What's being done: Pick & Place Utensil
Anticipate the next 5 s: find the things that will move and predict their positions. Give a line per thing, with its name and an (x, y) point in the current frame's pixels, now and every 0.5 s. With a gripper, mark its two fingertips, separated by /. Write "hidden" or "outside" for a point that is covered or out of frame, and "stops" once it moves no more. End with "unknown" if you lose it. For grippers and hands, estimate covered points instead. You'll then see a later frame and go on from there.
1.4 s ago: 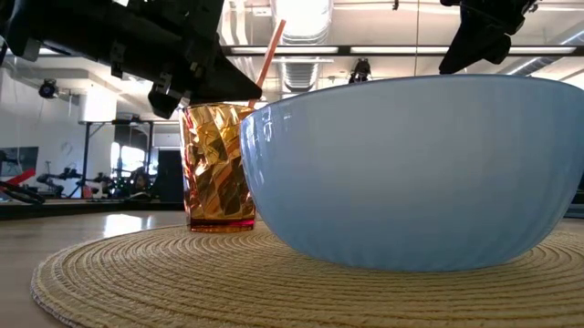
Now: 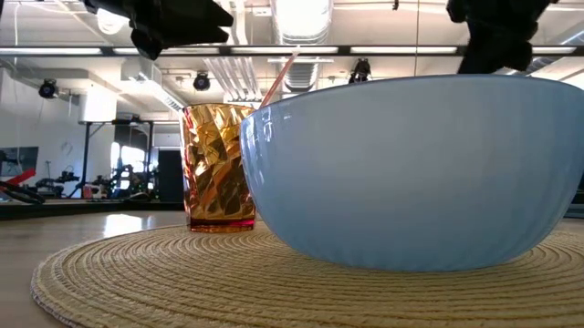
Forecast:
robot's left gripper: (223, 36)/(228, 23) (219, 41)/(223, 29) (219, 41)/(223, 29) (217, 45)/(220, 34) (216, 47)/(219, 36) (215, 49)/(218, 39) (213, 53)/(216, 43) (213, 54)/(215, 43) (213, 55)/(215, 44) (212, 54)/(214, 41) (208, 49)/(211, 37)
robot's right gripper: (458, 84)/(461, 89) (499, 123)/(507, 128) (502, 156)/(513, 160) (492, 168)/(505, 173) (494, 200)/(507, 200) (488, 211)/(502, 211) (492, 225)/(505, 223) (497, 224)/(499, 224) (493, 210)/(494, 210) (488, 154)/(489, 154) (458, 67)/(458, 68)

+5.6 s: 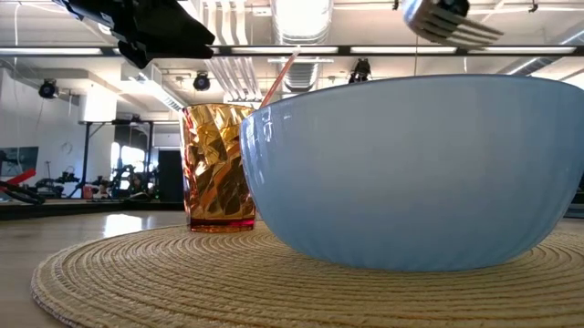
metal fork: (438, 13) (381, 49) (329, 82) (308, 102) (305, 123) (304, 139) (306, 148) (307, 161) stops
robot's left gripper: (208, 51)/(211, 38) (206, 53)/(211, 40) (206, 54)/(211, 41) (205, 57)/(209, 45) (204, 60)/(208, 48) (203, 62)/(207, 50) (203, 62)/(207, 50) (203, 62)/(207, 50) (203, 61)/(207, 49) (205, 55)/(209, 43) (205, 55)/(209, 43)
robot's right gripper: outside outside (316, 87)/(316, 88) (323, 132)/(323, 133) (320, 145)/(320, 145) (326, 163)/(326, 163) (330, 168)/(330, 168) (330, 162)/(329, 166) (378, 111)/(369, 124) (519, 53)/(498, 70) outside

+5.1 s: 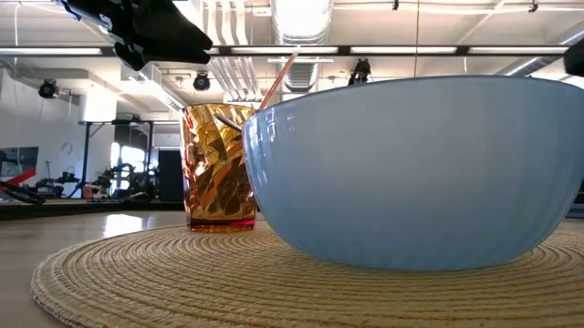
metal spoon: hidden hidden hidden hidden hidden hidden hidden hidden hidden (467, 7) (436, 17)

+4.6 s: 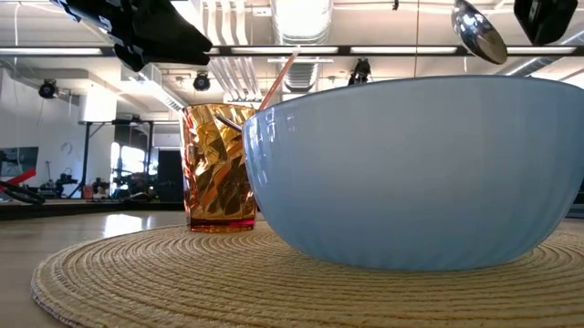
metal spoon: (467, 7) (428, 19) (367, 54) (353, 86) (350, 117) (339, 140) (338, 146) (337, 148) (337, 148) hidden hidden
light blue bowl: (417, 172) (417, 172) (417, 172) (417, 172) (417, 172) (419, 172) (419, 172) (419, 171) (420, 161) (421, 152) (422, 160)
robot's right gripper: outside outside/(418, 0) (354, 48)/(354, 49) (345, 80)/(345, 81) (346, 119)/(347, 120) (344, 145)/(344, 145) (343, 149)/(343, 149) (345, 154)/(345, 154) (347, 158)/(348, 159) (344, 153)/(350, 160) (345, 137)/(349, 143)

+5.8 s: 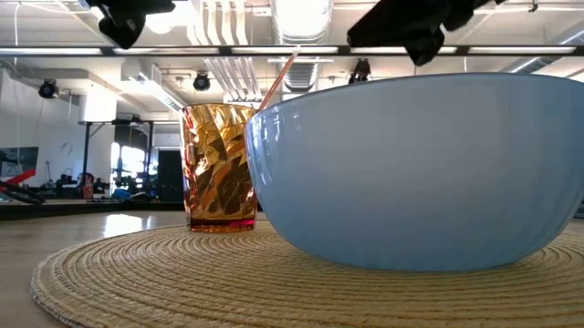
robot's left gripper: (173, 7)/(171, 0) outside (134, 11)/(134, 11) (117, 37)/(117, 37) (115, 45)/(115, 45) (124, 70)/(124, 70) stops
robot's right gripper: (351, 42)/(351, 45) outside outside outside outside (489, 3)/(489, 3) (484, 39)/(484, 39) (478, 55)/(478, 55) (477, 56)/(477, 56) (458, 77)/(458, 77) (454, 86)/(454, 86)

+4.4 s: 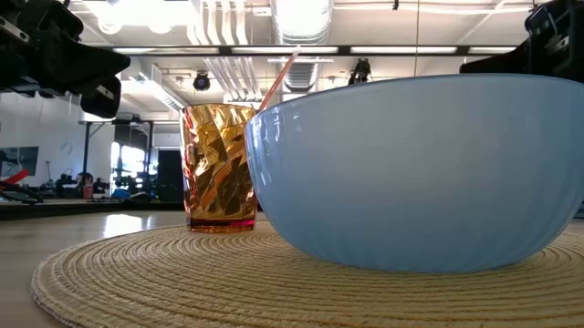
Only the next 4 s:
robot's right gripper: (461, 70)/(461, 70) (454, 85)/(454, 85) stops

